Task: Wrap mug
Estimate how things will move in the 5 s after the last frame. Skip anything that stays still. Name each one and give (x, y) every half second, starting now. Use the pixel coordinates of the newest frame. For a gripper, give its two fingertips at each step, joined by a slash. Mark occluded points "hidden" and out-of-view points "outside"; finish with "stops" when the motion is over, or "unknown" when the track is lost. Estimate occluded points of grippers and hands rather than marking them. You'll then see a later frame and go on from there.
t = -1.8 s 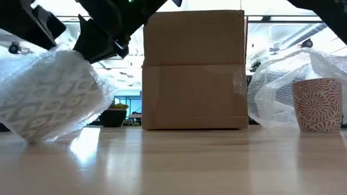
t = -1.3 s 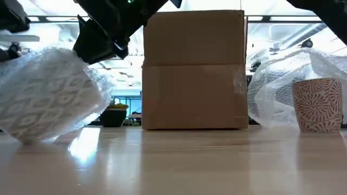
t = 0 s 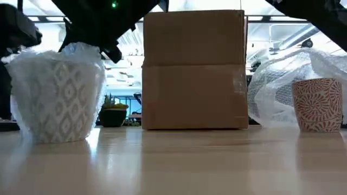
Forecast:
grey diamond-patterned mug in bubble wrap: (57, 97) (62, 97) (64, 97) (63, 97) (64, 97) (66, 97) (69, 97) (69, 97) (69, 97) (68, 97) (65, 97)
left gripper: (6, 119)/(15, 111) (28, 90)/(35, 85) (37, 74)/(44, 70) (36, 63)/(41, 59) (45, 56)/(49, 52) (50, 71)/(57, 67) (56, 56)/(60, 52) (24, 74)/(28, 58) (21, 80)/(26, 66) (44, 67)/(49, 63) (46, 60)/(51, 57)
right gripper: (54, 68)/(65, 72) (61, 69)/(70, 72) (52, 60)/(59, 63) (41, 54)/(47, 57) (53, 67)/(61, 70) (62, 65)/(70, 68) (68, 67)/(75, 70) (66, 70)/(74, 73) (65, 70)/(73, 73) (60, 65)/(67, 68) (54, 62)/(61, 65)

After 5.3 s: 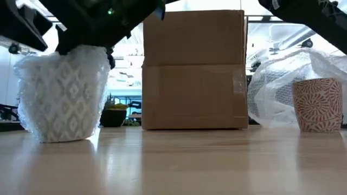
left gripper: (44, 51)/(48, 47) (11, 82)/(16, 73) (28, 63)/(33, 59) (41, 65)/(47, 60) (47, 69)/(53, 64) (52, 65)/(57, 61) (50, 61)/(55, 58) (46, 58)/(51, 55) outside outside outside
right gripper: (54, 67)/(61, 70) (54, 67)/(61, 70) (53, 67)/(60, 70) (51, 61)/(58, 64) (57, 62)/(64, 65) (63, 66)/(70, 69) (68, 69)/(74, 68) (74, 73)/(78, 68) outside outside outside

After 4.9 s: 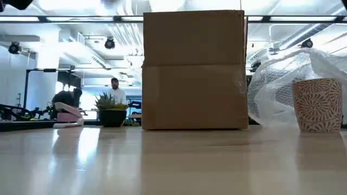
red floral-patterned mug: (318, 105) (318, 105) (318, 105) (318, 105) (318, 105) (318, 105) (318, 105) (318, 105) (323, 105) (276, 101) (191, 94)
large bubble wrap sheet: (301, 89) (301, 89) (301, 89) (301, 89) (301, 89) (301, 89) (301, 89) (301, 89) (302, 92) (286, 96) (258, 100)
left gripper: outside (23, 16)/(27, 15) (23, 17)/(27, 15) (22, 18)/(26, 16) (24, 18)/(28, 17) (29, 17)/(32, 15) (36, 12)/(44, 8) (40, 9)/(51, 4) stops
right gripper: outside (198, 46)/(205, 45) (188, 68)/(197, 67) (185, 74)/(197, 72) (191, 50)/(206, 49) outside (293, 64)/(300, 63) (299, 70)/(306, 65) (320, 95)/(323, 87) (276, 105)/(278, 96) (183, 96)/(188, 87)

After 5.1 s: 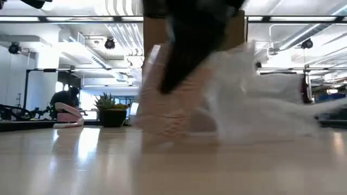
red floral-patterned mug: (173, 92) (119, 94) (79, 98) (66, 101) stops
large bubble wrap sheet: (252, 100) (200, 100) (168, 100) (167, 99) (166, 99) (177, 101) (211, 103) (230, 102) (239, 99) (241, 93) (233, 80)
left gripper: (40, 9)/(51, 2) (40, 9)/(51, 1) (40, 9)/(50, 1) (40, 9)/(50, 1) (40, 9)/(47, 2) (40, 7)/(44, 4) (40, 7)/(44, 4) (82, 36)/(87, 33) (153, 85)/(158, 81) (185, 93)/(191, 90) (160, 42)/(166, 40)
right gripper: (164, 94)/(170, 86) (102, 92)/(110, 86) (64, 80)/(78, 79) (107, 58)/(118, 58) (196, 60)/(190, 55) (237, 80)/(230, 78) (254, 80)/(257, 85) (271, 91)/(278, 95) (289, 109)/(296, 106) (299, 119)/(306, 113) outside

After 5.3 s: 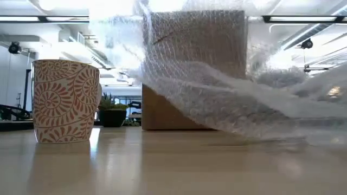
red floral-patterned mug: (66, 101) (66, 101) (66, 101) (66, 101) (66, 101) (66, 101) (66, 101) (64, 91) (53, 58) (63, 37) (79, 19)
large bubble wrap sheet: (228, 73) (211, 89) (203, 97) (222, 89) (218, 103) (214, 116) (211, 127) (210, 130) (196, 132) (186, 132) (179, 131)
left gripper: (145, 12)/(151, 10) (145, 24)/(164, 23) (144, 27)/(167, 28) (136, 28)/(164, 30) (111, 37)/(134, 42) (85, 46)/(105, 53) (60, 71)/(73, 73) (61, 73)/(69, 71) (51, 38)/(60, 36) outside outside
right gripper: outside outside (278, 25)/(284, 28) outside outside outside outside (296, 80)/(294, 76) (214, 106)/(213, 101) (165, 86)/(166, 84) (129, 53)/(133, 54)

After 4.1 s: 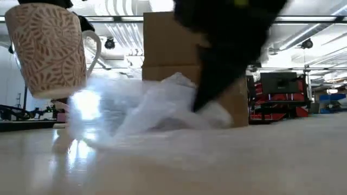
red floral-patterned mug: (50, 51) (66, 33) (82, 15) (102, 1) (140, 13) (172, 61) (118, 78) (121, 43) (156, 55) (178, 95) (183, 96)
large bubble wrap sheet: (192, 132) (185, 131) (177, 131) (172, 131) (176, 136) (176, 137) (176, 139) (171, 137) (170, 137) (175, 140) (179, 142)
left gripper: (48, 30)/(57, 28) outside outside outside outside (147, 45)/(152, 42) (113, 60)/(119, 58) (111, 26)/(116, 24) (144, 35)/(150, 33) (163, 68)/(167, 65) (119, 61)/(118, 56)
right gripper: (194, 113)/(193, 107) (158, 80)/(160, 78) (122, 47)/(126, 48) (120, 17)/(124, 20) (242, 25)/(237, 20) (304, 107)/(297, 95) outside outside outside outside outside

